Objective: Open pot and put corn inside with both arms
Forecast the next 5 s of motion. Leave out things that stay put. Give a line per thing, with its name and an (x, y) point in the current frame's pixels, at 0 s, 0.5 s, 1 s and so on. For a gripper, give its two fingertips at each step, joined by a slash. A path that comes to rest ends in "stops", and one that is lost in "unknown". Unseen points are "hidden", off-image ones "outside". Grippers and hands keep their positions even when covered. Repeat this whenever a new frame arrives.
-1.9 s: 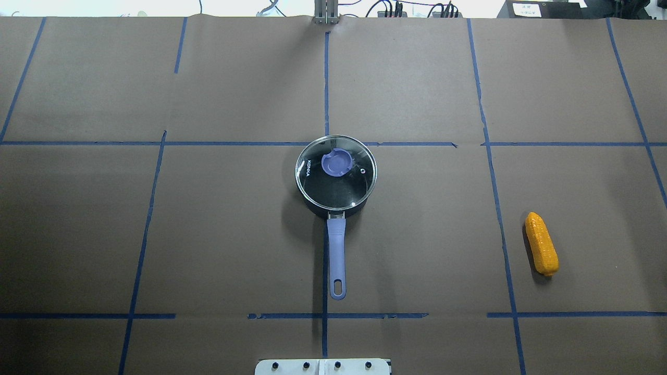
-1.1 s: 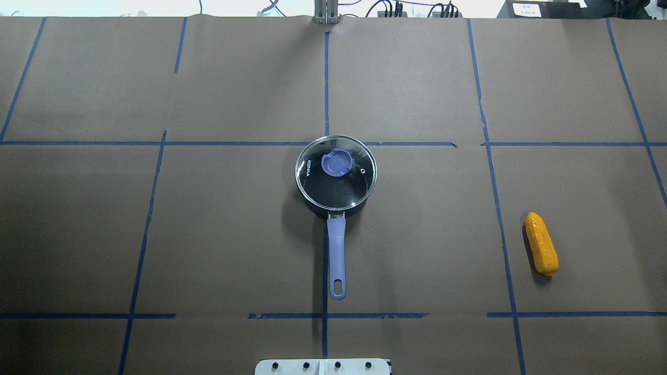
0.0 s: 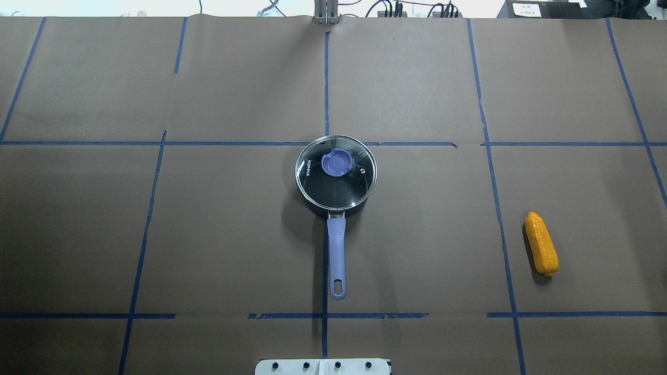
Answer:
robot's left gripper: outside (30, 167)/(75, 171) (147, 169)/(200, 174) (255, 163)/(305, 163) (304, 154)/(350, 151) (314, 157)/(358, 154) (313, 161)/(356, 157) (314, 164)/(356, 160) (315, 169)/(355, 166) (321, 169)/(350, 167) (316, 160)/(347, 157)

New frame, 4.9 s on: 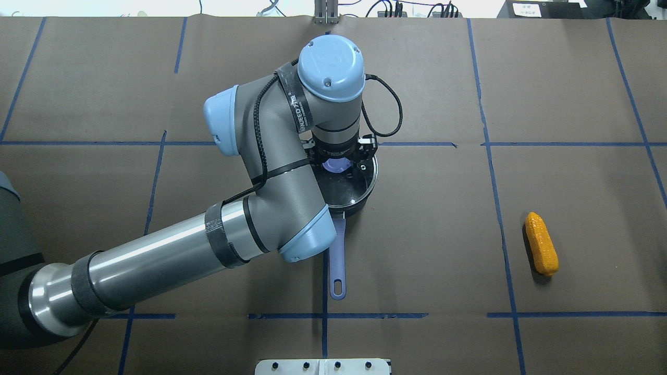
glass lid with blue knob: (337, 169) (309, 160) (237, 164) (225, 176) (228, 189) (219, 194) (215, 196) stops
robot's left gripper: (319, 163)/(350, 161) (286, 152)/(318, 150) (217, 161)/(248, 162) (213, 178)/(244, 178) (213, 186)/(241, 185) (203, 191)/(231, 190) (199, 193)/(227, 192) (197, 194)/(225, 193) (194, 194)/(228, 193) (191, 191)/(231, 190) (186, 187)/(229, 184)
robot's right gripper: outside outside outside outside outside (644, 149)/outside (588, 159)/(627, 164) (569, 167)/(608, 172) (562, 173)/(601, 177) (540, 189)/(579, 193) (525, 216)/(564, 219)

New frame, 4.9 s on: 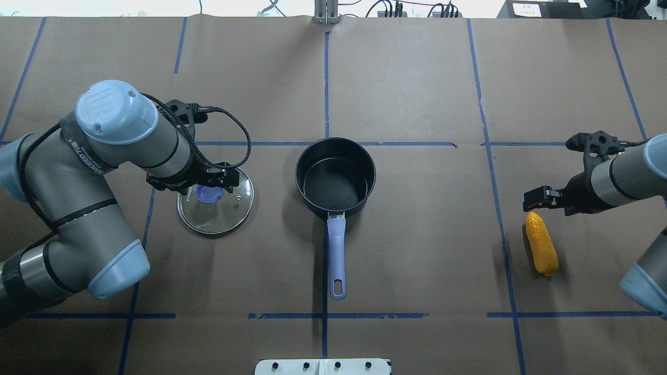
yellow corn cob: (541, 244) (542, 244) (542, 243) (518, 222) (495, 201) (471, 180) (370, 161) (353, 170) (343, 180) (337, 183) (331, 184)
robot's left gripper: (188, 189)/(230, 187) (180, 178)/(224, 175) (171, 173)/(216, 168) (136, 163)/(184, 155) (95, 158)/(146, 151) (39, 145)/(90, 148) outside/(42, 141) outside/(13, 143) outside outside outside
robot's right gripper: (528, 207)/(566, 210) (528, 241)/(567, 242) (534, 249)/(558, 250) (533, 243)/(549, 243) (503, 212)/(519, 213) (427, 173)/(444, 175) (358, 164)/(376, 166) (345, 167)/(362, 169) (324, 161)/(358, 166) (319, 157)/(362, 164) (356, 133)/(400, 139)

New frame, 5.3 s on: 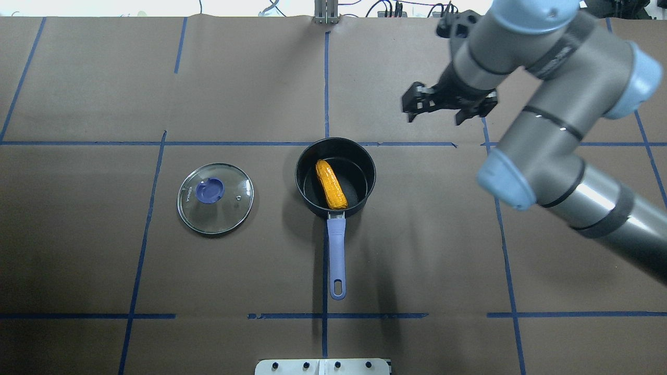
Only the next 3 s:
robot's right gripper: (412, 119)/(455, 122) (539, 112)/(580, 107) (658, 143)/outside outside outside outside outside

